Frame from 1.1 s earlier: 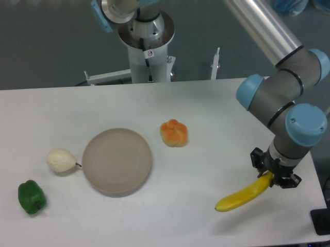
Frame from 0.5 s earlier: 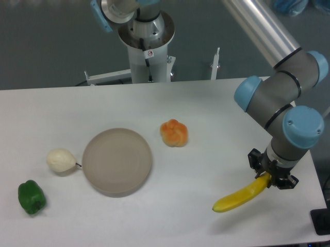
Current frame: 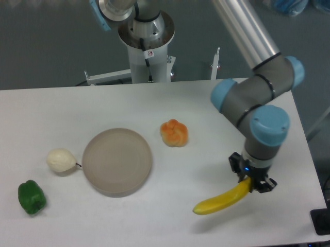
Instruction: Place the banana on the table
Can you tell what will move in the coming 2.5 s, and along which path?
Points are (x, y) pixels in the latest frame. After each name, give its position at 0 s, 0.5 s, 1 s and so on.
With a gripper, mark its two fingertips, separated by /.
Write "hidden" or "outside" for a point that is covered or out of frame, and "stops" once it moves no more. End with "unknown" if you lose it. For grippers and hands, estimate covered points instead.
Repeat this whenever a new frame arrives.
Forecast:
yellow banana: (224, 199) (183, 201) (179, 209) stops
gripper: (247, 189)/(245, 187) (214, 191)/(211, 189) (212, 201)/(195, 182) (232, 197)/(210, 178) (254, 194)/(229, 174) (266, 186)/(240, 165)

